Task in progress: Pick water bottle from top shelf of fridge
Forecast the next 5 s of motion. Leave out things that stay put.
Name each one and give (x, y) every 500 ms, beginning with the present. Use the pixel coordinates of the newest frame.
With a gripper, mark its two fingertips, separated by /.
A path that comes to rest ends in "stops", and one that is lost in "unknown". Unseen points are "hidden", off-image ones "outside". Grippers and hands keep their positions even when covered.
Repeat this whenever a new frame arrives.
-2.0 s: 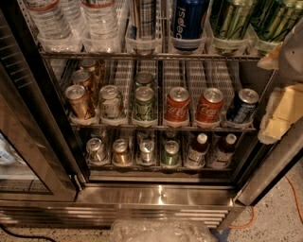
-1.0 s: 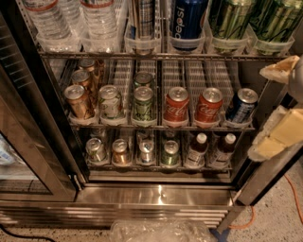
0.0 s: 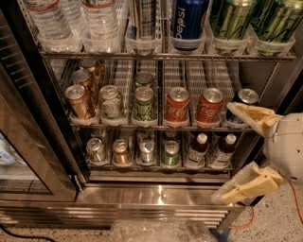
robot gripper with yellow fingers: (228, 105)/(214, 199) (221, 97)/(206, 196) (216, 103)/(193, 195) (207, 106)/(170, 188) (196, 97)/(144, 171) (193, 98)/(140, 168) (185, 101)/(125, 160) (167, 93)/(98, 144) (166, 92)/(95, 142) (175, 89)/(99, 132) (184, 81)/(107, 122)

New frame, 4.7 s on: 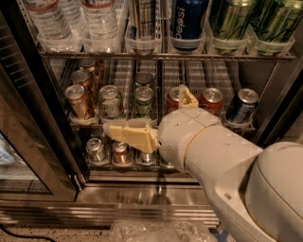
robot gripper with yellow fingers: (182, 86)/(104, 127) (185, 78)/(109, 120) (180, 69)/(104, 112) (171, 61)/(93, 104) (161, 53)/(82, 96) (156, 48)/(73, 87) (151, 43)/(66, 82) (146, 38)/(59, 77) (138, 34)/(51, 74) (132, 33)/(46, 73) (129, 32)/(44, 71)

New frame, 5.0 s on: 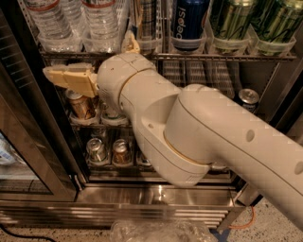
robot gripper with yellow fingers: (129, 32)/(44, 71) (127, 29)/(53, 62) (125, 26)/(62, 54) (113, 31)/(78, 47) (115, 29)/(75, 48) (118, 27)/(75, 46) (120, 24)/(76, 43) (120, 22)/(75, 40) (119, 20)/(74, 37) (119, 19)/(75, 34) (119, 19)/(77, 33)

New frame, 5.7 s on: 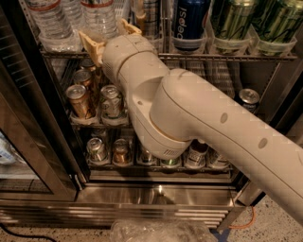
robot gripper with yellow fingers: (120, 19)/(80, 31) (119, 19)/(79, 31) (125, 14)/(74, 28) (132, 10)/(67, 26) (134, 10)/(67, 26) (132, 7)/(65, 24) (119, 7)/(72, 18) (114, 6)/(75, 15) (111, 6)/(76, 14) (111, 6)/(76, 15) (112, 4)/(76, 14)

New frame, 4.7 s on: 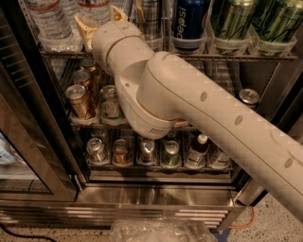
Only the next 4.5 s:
clear plastic water bottle: (96, 20) (97, 20) (96, 17) (99, 19) (100, 18) (101, 19) (102, 20) (127, 21) (123, 43) (101, 64)
robot gripper with yellow fingers: (111, 6)/(76, 15) (113, 3)/(76, 14) (114, 0)/(76, 12) (116, 1)/(77, 15) (116, 1)/(77, 15) (118, 0)/(76, 13) (121, 2)/(75, 17) (148, 12)/(101, 31) (144, 46)/(98, 64) (122, 72)/(77, 91)

